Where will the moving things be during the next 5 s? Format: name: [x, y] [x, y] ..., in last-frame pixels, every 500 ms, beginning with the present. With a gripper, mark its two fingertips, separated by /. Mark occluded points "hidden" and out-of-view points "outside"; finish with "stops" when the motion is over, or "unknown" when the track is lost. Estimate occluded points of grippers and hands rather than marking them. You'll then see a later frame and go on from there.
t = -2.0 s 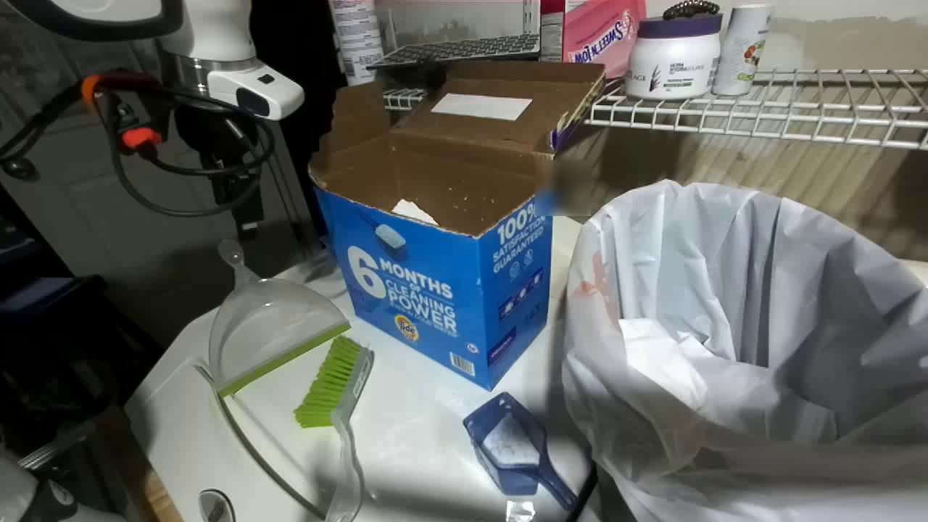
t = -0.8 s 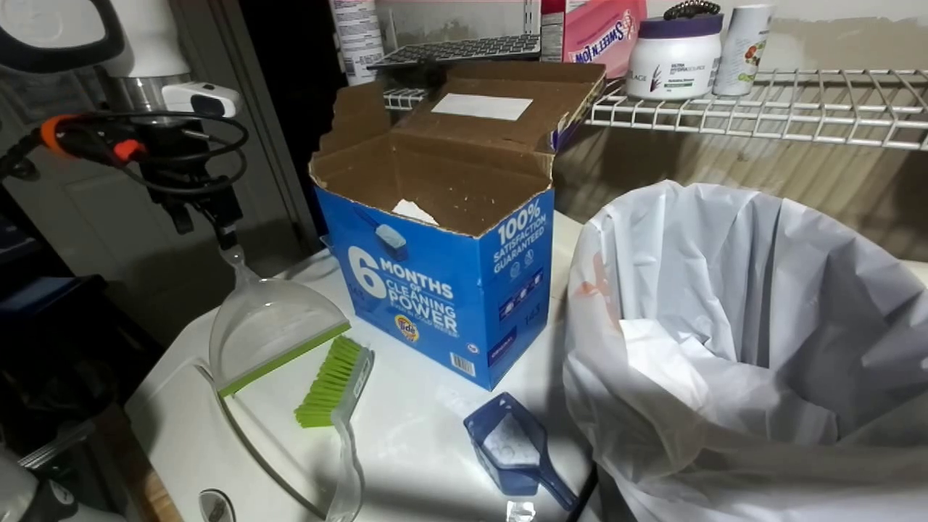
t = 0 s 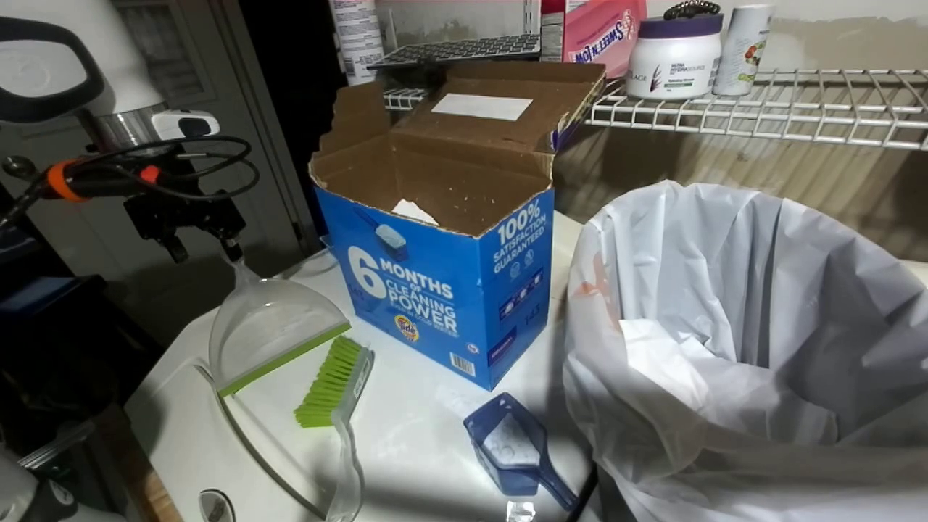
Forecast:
gripper: [235, 259]/[185, 260] [237, 263]/[187, 265] [237, 263]/[187, 265] [237, 263]/[187, 265] [228, 254]/[177, 258] [210, 278]/[155, 281] [210, 306]/[154, 309] [221, 320]/[167, 323] [242, 323]/[193, 328] [249, 324]/[213, 328] [241, 331]/[229, 332]

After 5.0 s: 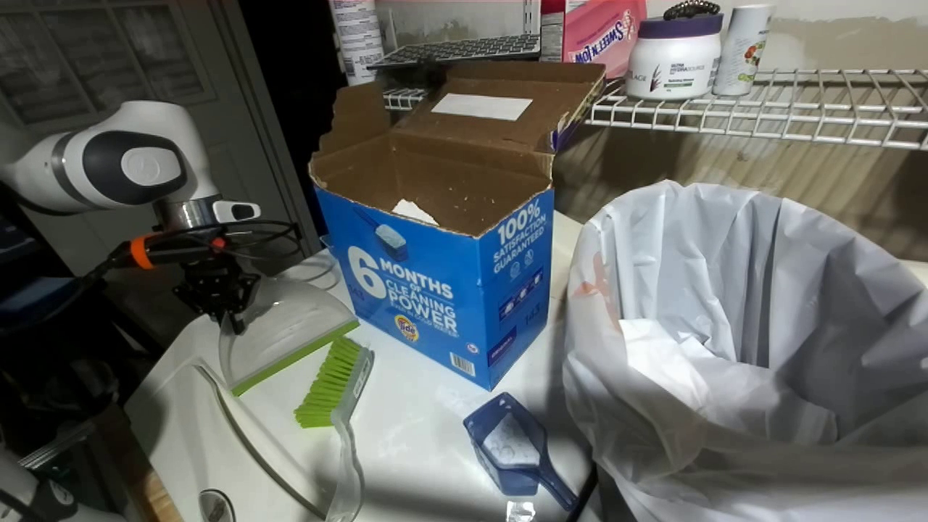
clear dustpan with green edge: [280, 326] [281, 325] [268, 305] [254, 284] [248, 235] [245, 179] [242, 128] [242, 103] [239, 64] [228, 43] [228, 43]
gripper: [241, 331]/[229, 332] [237, 330]/[234, 331] [217, 321]/[213, 322] [194, 287]/[190, 288] [191, 233]/[187, 233] [187, 163]/[182, 163] [186, 132]/[181, 132] [181, 97]/[176, 96] [173, 37]/[168, 36] [159, 9]/[154, 6] [164, 11]/[159, 8]

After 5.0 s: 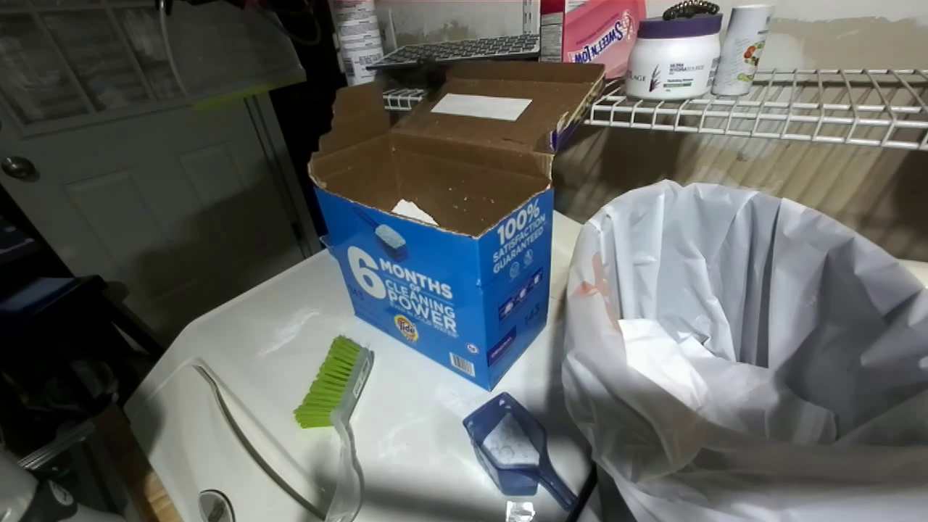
clear dustpan with green edge: [228, 43] [206, 19] [181, 6] [178, 2] [181, 0] [194, 0] [199, 0] stops
gripper: [164, 11]/[159, 8] outside outside outside outside outside outside outside outside outside outside

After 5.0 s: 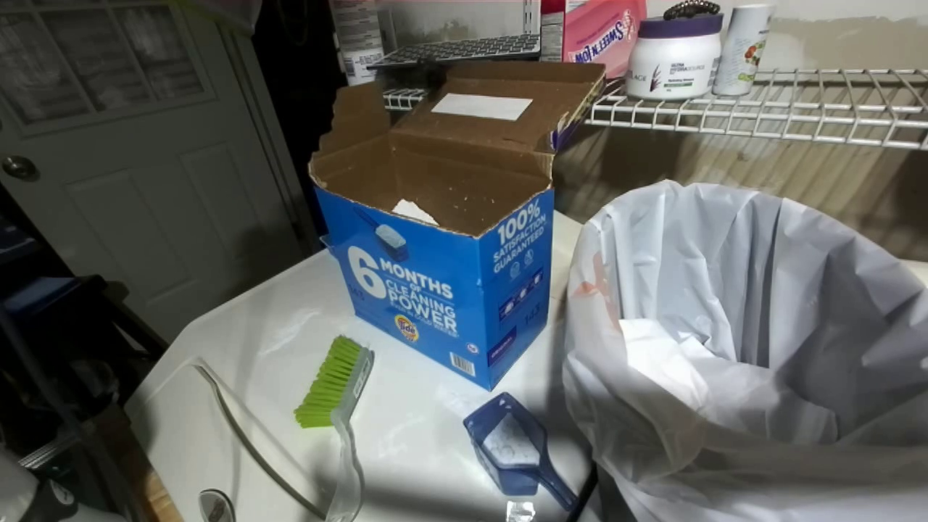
clear dustpan with green edge: [206, 0] [211, 0] [232, 5] [233, 8] [231, 11] [231, 8] [223, 1] [205, 0] [194, 0] stops

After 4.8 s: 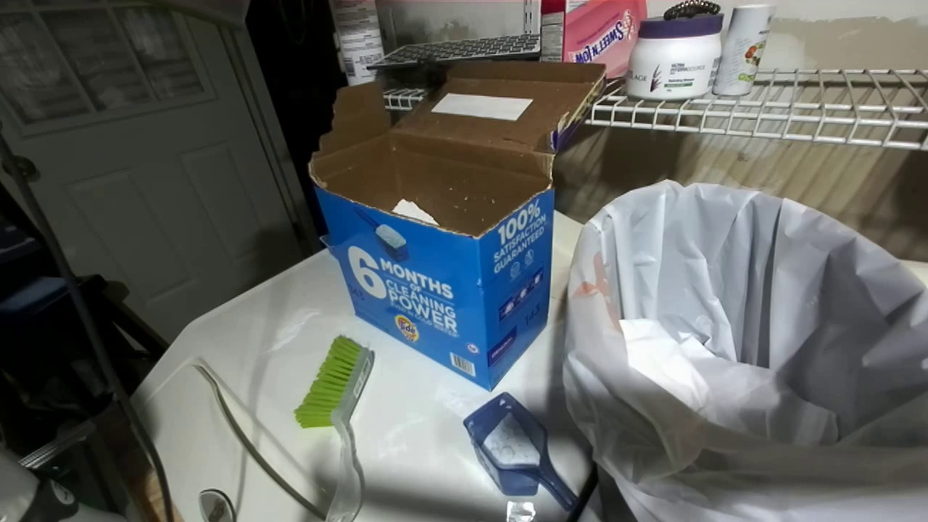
clear dustpan with green edge: [190, 0] [204, 0] [213, 0] [217, 0] [220, 0] [219, 0] [218, 0] [215, 0] [212, 0] [213, 0] [220, 0]

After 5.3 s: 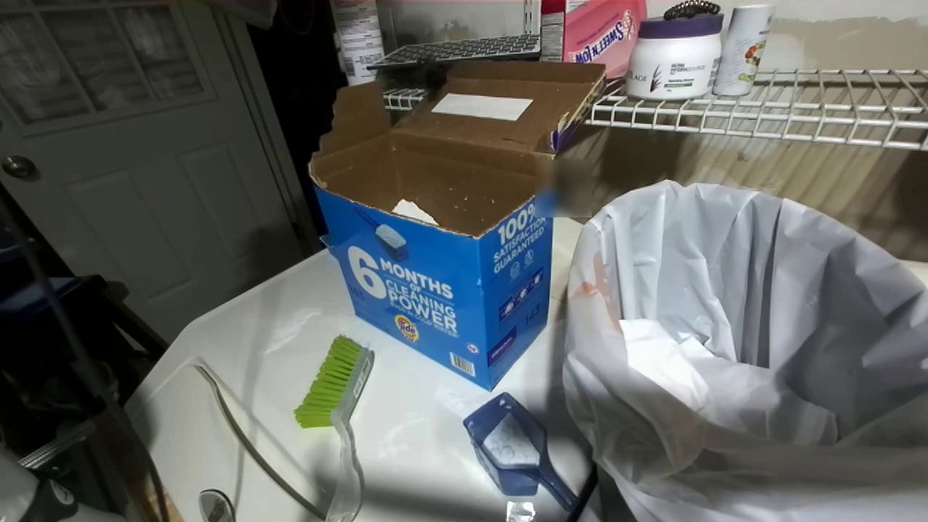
clear dustpan with green edge: [225, 0] [230, 0] [247, 3] [262, 7] [273, 9] [281, 10] [289, 11] [298, 12] [307, 13] [315, 13] [322, 15]

